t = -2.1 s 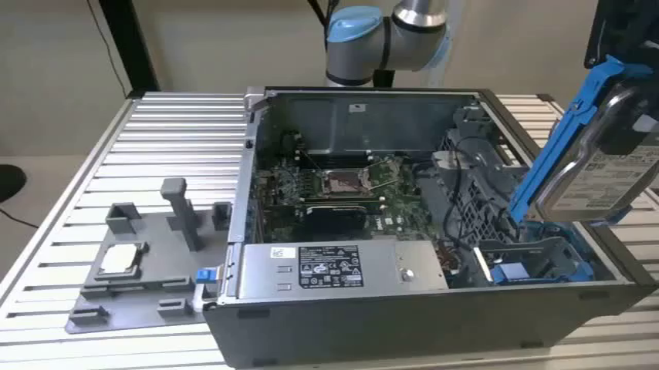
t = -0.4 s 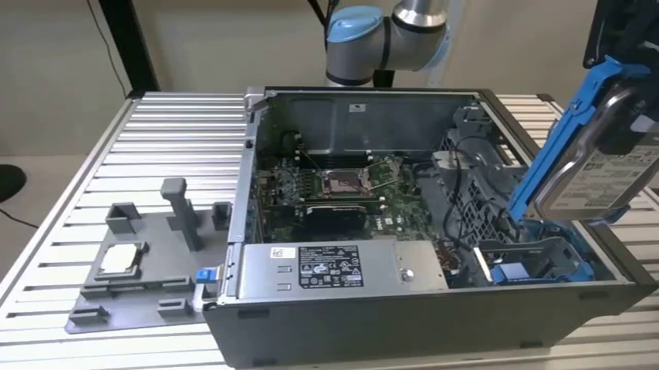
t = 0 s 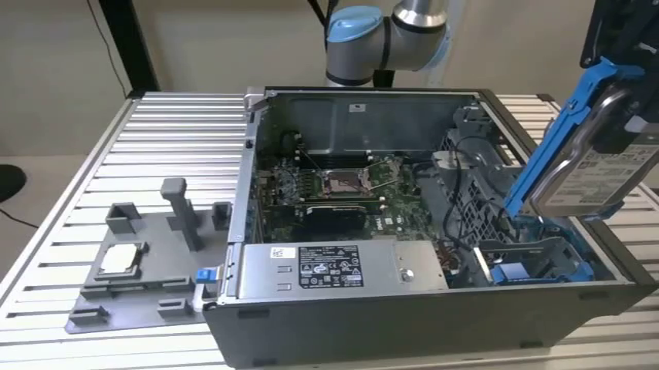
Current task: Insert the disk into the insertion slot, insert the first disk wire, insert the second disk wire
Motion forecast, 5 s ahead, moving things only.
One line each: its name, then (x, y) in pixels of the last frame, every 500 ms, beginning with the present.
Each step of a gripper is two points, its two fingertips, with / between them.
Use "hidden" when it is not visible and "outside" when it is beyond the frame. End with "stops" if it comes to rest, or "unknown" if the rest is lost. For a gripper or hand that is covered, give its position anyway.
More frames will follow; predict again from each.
hard disk in blue caddy: (606, 144) (602, 150) (597, 159) (593, 165) (590, 172) (586, 178) (583, 183) (580, 187) (577, 192) (574, 196) (571, 199)
gripper: (593, 137)/(593, 137) (590, 142)/(590, 142) (586, 152)/(586, 152) (584, 158)/(584, 158) (583, 163)/(583, 163) (580, 170)/(580, 170) (577, 176)/(577, 176) (572, 183)/(572, 183) (569, 187)/(569, 187) (567, 190)/(567, 190) (564, 193)/(564, 193)

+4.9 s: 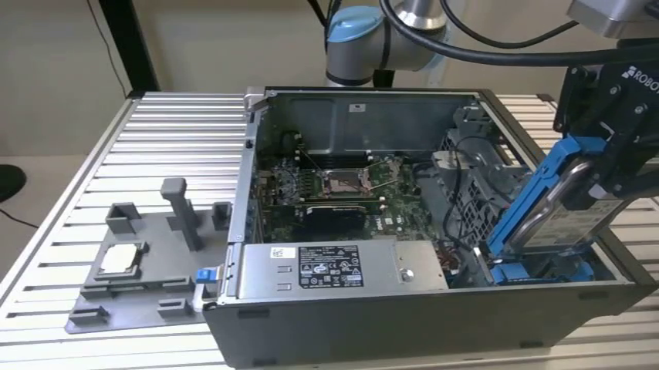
hard disk in blue caddy: (571, 198) (569, 201) (568, 203) (566, 205) (564, 207) (562, 210) (560, 213) (558, 216) (555, 219) stops
gripper: (565, 192)/(565, 192) (563, 195)/(563, 195) (561, 197)/(561, 197) (559, 198)/(559, 198) (557, 199)/(557, 199) (555, 202)/(555, 202) (552, 206)/(552, 206) (549, 209)/(549, 209) (546, 212)/(546, 212) stops

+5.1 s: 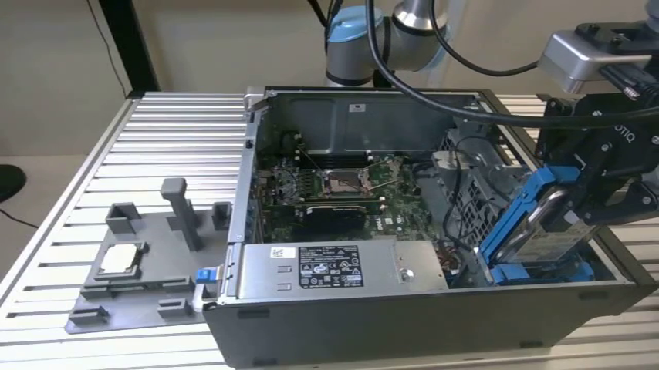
hard disk in blue caddy: (554, 221) (538, 243) (514, 275) stops
gripper: (545, 214)/(545, 214) (530, 175)/(579, 242) (530, 175)/(579, 242) (530, 175)/(578, 242) (530, 174)/(578, 240) (530, 174)/(578, 239) (530, 174)/(578, 239) (529, 172)/(576, 237) (522, 164)/(567, 226) (516, 157)/(558, 216) (517, 157)/(559, 216)

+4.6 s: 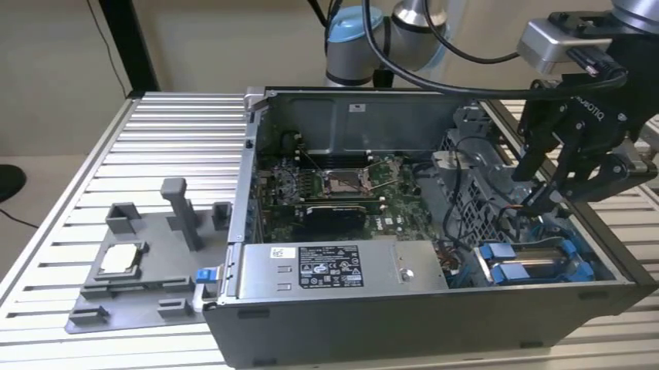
gripper: (516, 157)/(558, 215) (519, 158)/(560, 216) (523, 158)/(564, 216) (523, 160)/(561, 218) (525, 162)/(560, 220) (526, 164)/(559, 222) (528, 166)/(561, 225) (528, 170)/(559, 229) (526, 171)/(556, 230) stops

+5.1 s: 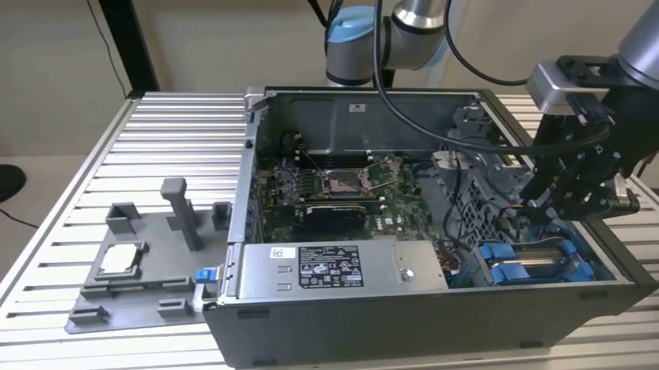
gripper: (525, 172)/(554, 232) (525, 173)/(553, 232) (525, 173)/(553, 232) (524, 172)/(553, 232) (524, 172)/(552, 231) (524, 171)/(553, 231) (525, 171)/(553, 230) (531, 205)/(531, 205) (532, 205)/(532, 205) (534, 208)/(534, 208) (535, 209)/(535, 209)

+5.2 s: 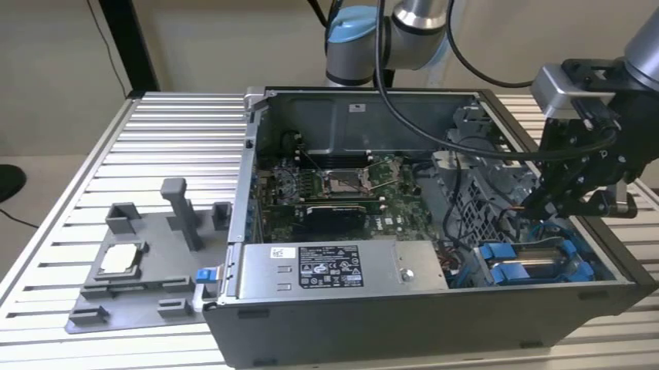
multicolored disk wire with black connector: (521, 215) (524, 217) (527, 220) (528, 222) (529, 224) (530, 225) (532, 227) stops
gripper: (535, 209)/(535, 209) (539, 214)/(539, 214) (544, 220)/(544, 220) (544, 224)/(544, 224) (544, 227)/(544, 227) (546, 229)/(546, 229) (548, 231)/(548, 231) stops

